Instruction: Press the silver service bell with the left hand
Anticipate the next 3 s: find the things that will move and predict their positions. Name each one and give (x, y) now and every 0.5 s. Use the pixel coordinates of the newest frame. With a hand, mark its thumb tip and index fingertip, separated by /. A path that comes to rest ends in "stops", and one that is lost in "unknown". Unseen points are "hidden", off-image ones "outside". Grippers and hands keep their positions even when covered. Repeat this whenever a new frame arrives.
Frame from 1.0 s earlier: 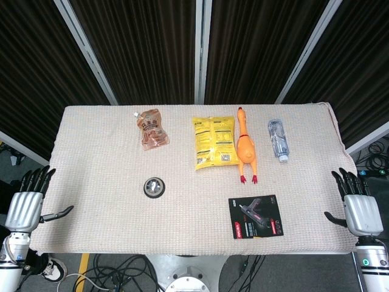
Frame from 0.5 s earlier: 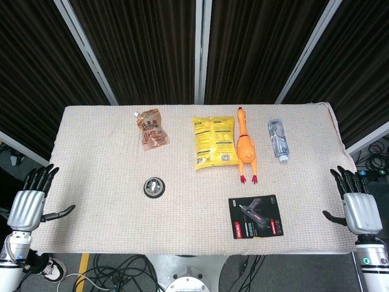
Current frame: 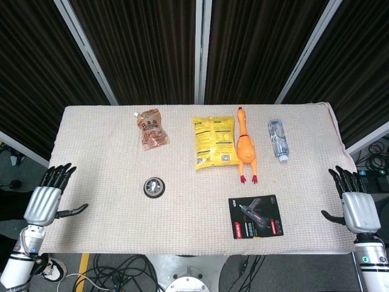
left hand: (88, 205)/(76, 167) (129, 201)/(126, 164) (165, 206)/(165, 171) (173, 206)/(172, 175) (168, 207)/(166, 177) stops
right hand: (322, 211)/(329, 169) (325, 212)/(335, 169) (329, 212)/(340, 170) (323, 207)/(332, 164) stops

